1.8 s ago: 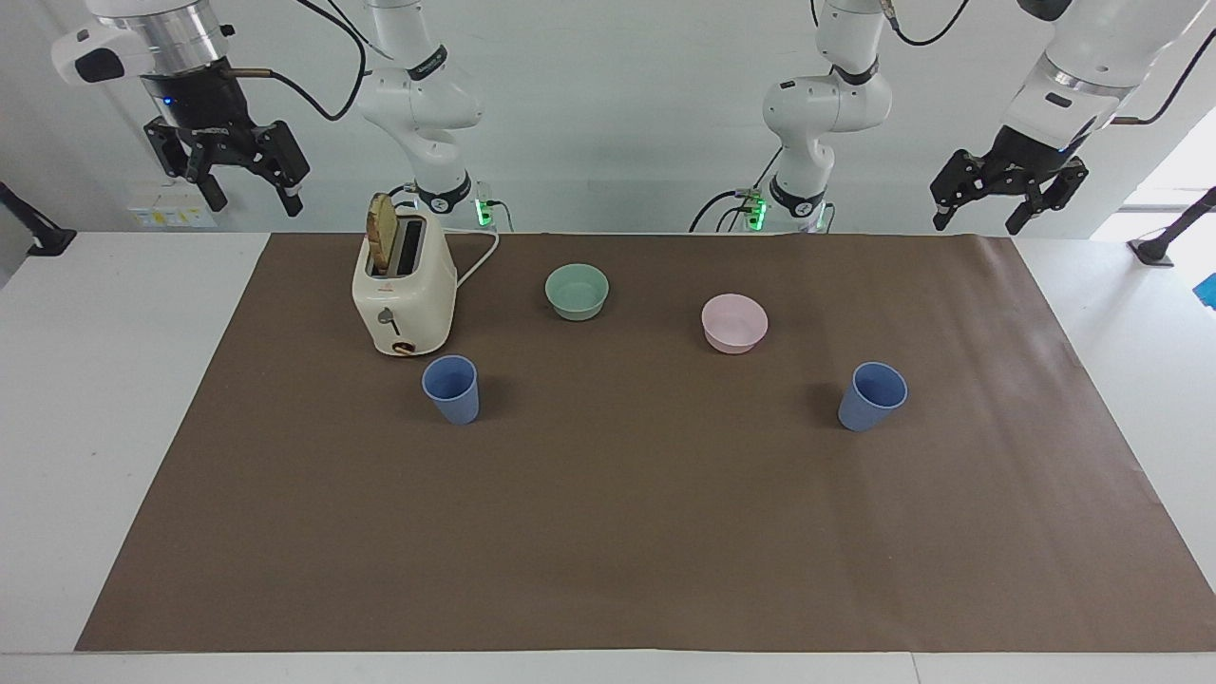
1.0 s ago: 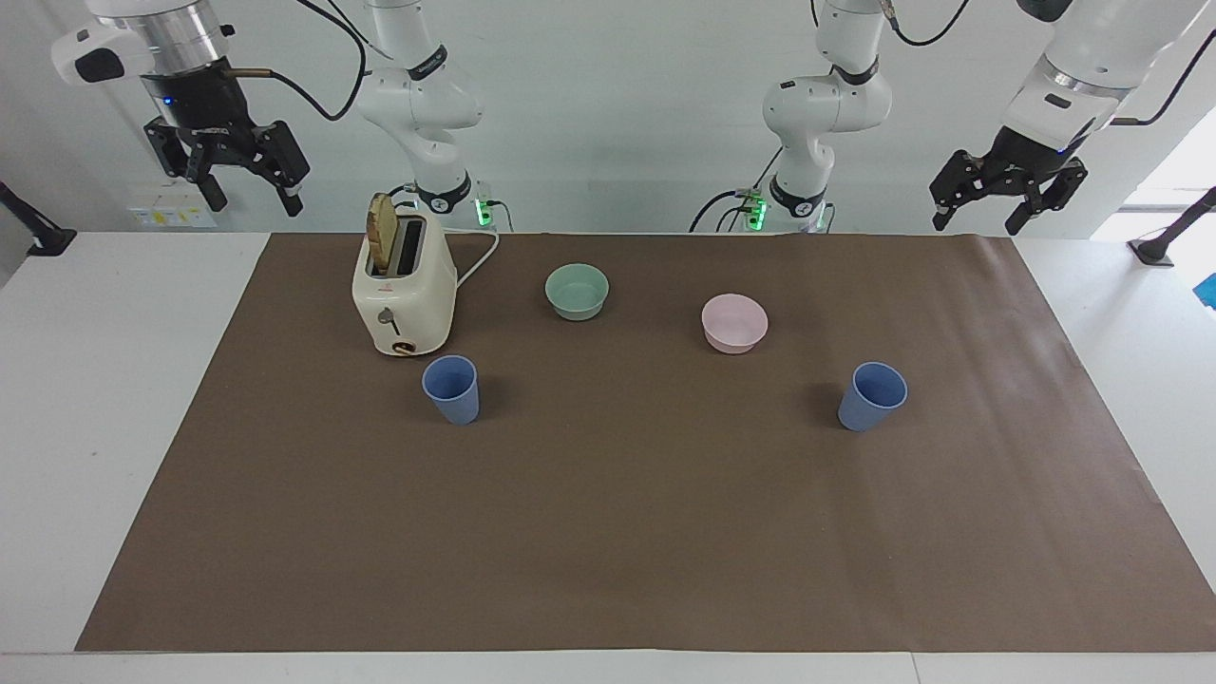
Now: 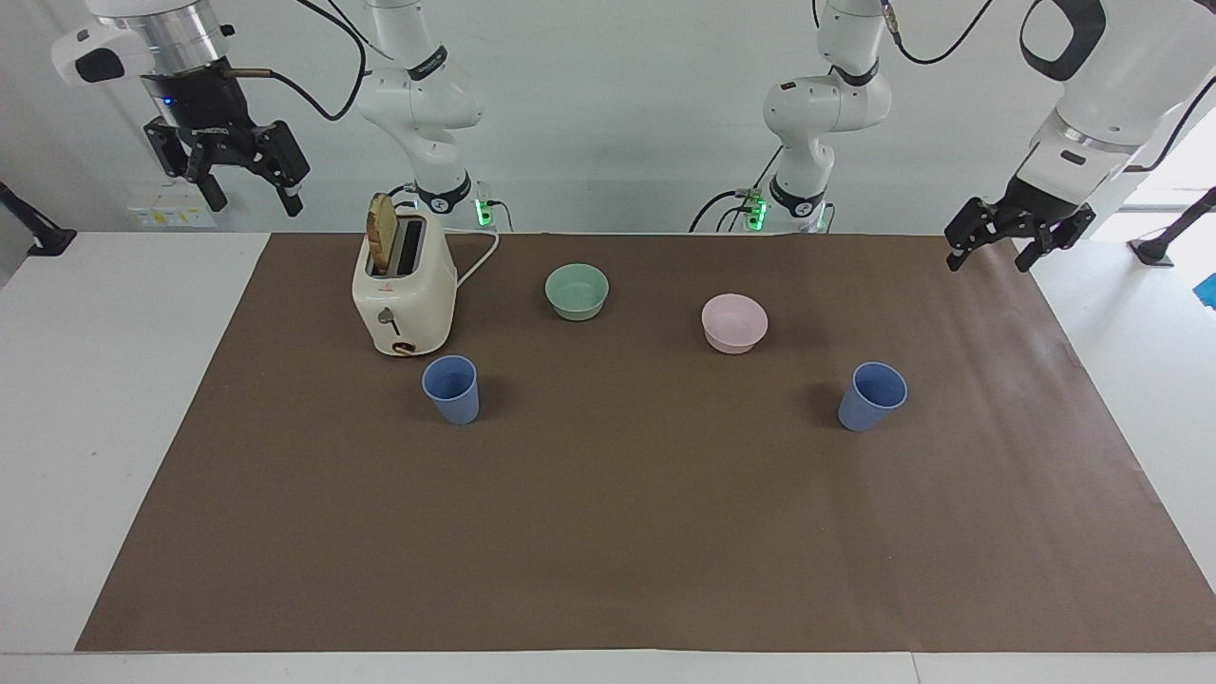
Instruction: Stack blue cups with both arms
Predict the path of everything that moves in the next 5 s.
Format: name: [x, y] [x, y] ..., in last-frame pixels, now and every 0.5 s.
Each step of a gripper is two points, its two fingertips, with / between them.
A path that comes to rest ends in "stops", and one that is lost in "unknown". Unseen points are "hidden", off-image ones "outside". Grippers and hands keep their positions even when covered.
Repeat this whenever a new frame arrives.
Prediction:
blue cup: [872, 395] [872, 395] [872, 395] [872, 395] [878, 397] [880, 396] [816, 387] [721, 377] [669, 377] [657, 387] [663, 392]
robot's left gripper: [955, 264]/[1020, 264] [954, 333]/[1012, 329] [922, 380]/[973, 371] [892, 391]/[940, 381] [902, 393]/[920, 389] [909, 390]/[912, 390] [856, 379]/[859, 379] [736, 360]/[738, 359] [689, 369]/[692, 368] [677, 379]/[680, 379] [684, 386]/[687, 385]

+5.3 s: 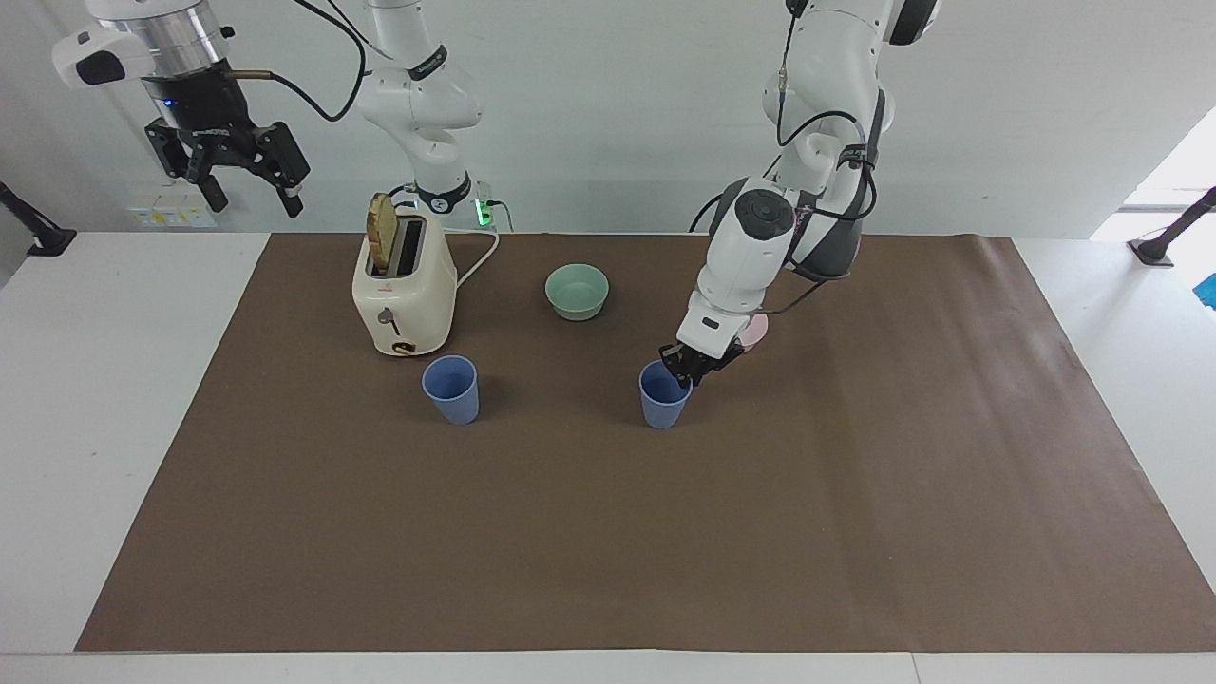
blue cup: [452, 389] [452, 389] [452, 389] [452, 389] [452, 389] [452, 389] [452, 389] [451, 390] [449, 391] [447, 378] [479, 374]
robot's left gripper: [682, 387]/[692, 385] [710, 393]/[760, 384] [806, 356]/[862, 352] [870, 302]/[931, 304] [894, 247]/[960, 251] [905, 233]/[972, 236] [914, 208]/[983, 211] stops
robot's right gripper: [223, 208]/[293, 213] [244, 245]/[311, 250] [299, 290]/[364, 291] [337, 346]/[397, 346] [369, 370]/[426, 369] [393, 376]/[448, 373] [393, 384]/[448, 379] [413, 391]/[439, 389] [425, 390]/[428, 390] [415, 376]/[418, 376] [465, 370]/[468, 370]

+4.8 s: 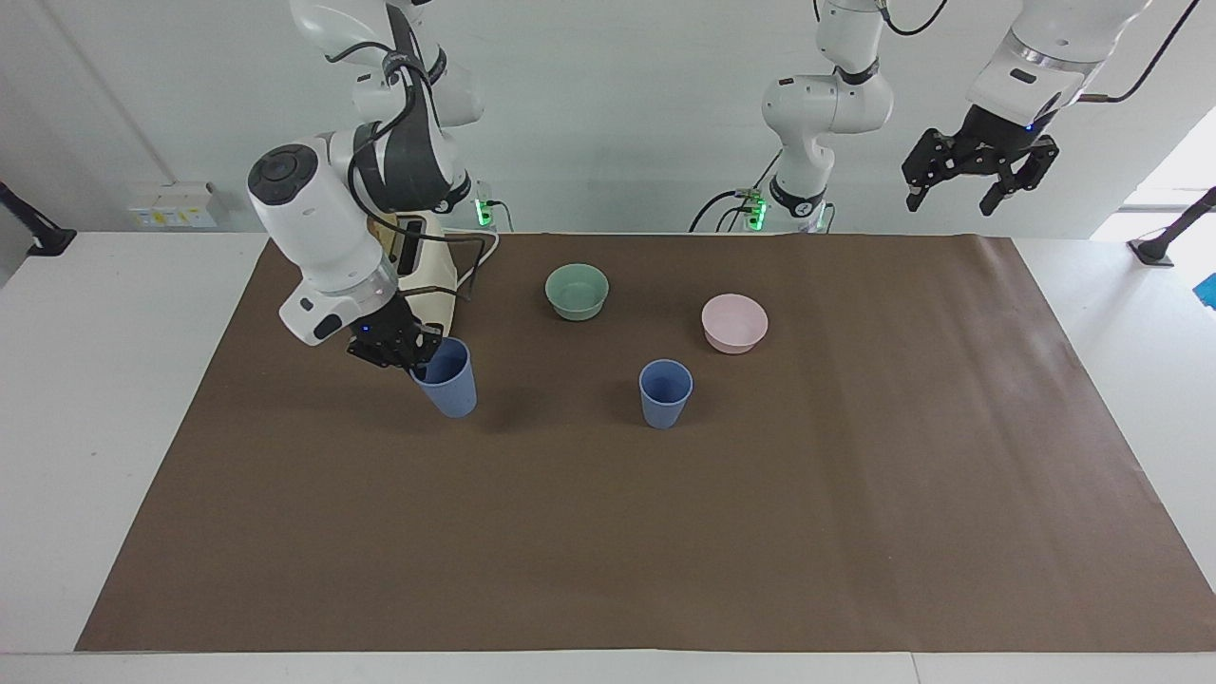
blue cup: [447, 376] [523, 371] [602, 342] [645, 356] [663, 354] [665, 358] [664, 362] [662, 365] [665, 386] stops
robot's right gripper: [436, 373]/[439, 373] [516, 361]/[519, 361] [584, 335]/[587, 335] [618, 355]/[621, 355] [635, 353]/[638, 352] [645, 349]/[648, 349] [634, 361]/[637, 360] [633, 361]/[636, 361] [627, 366]/[640, 364] [604, 366]/[660, 357] [518, 381]/[577, 374]

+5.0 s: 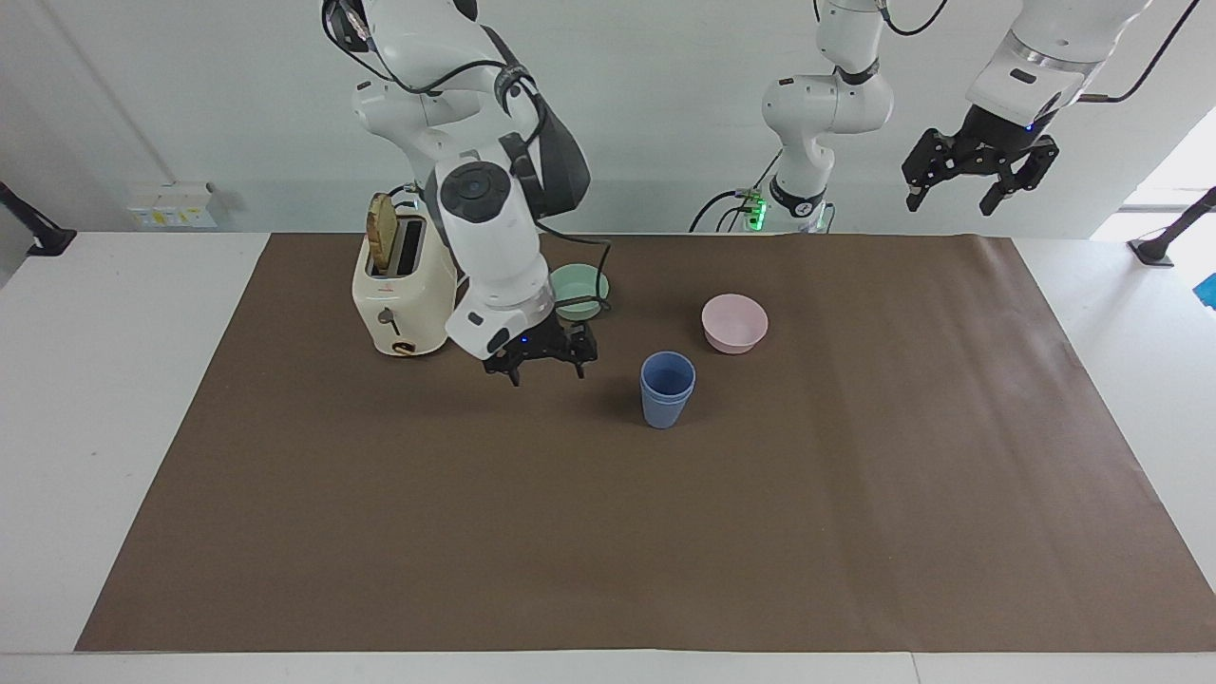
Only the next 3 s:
robot's right gripper: [518, 381]/[577, 374] [433, 383]/[495, 380] [340, 386]/[405, 387] [275, 344]/[341, 348] [247, 286]/[316, 292] stops

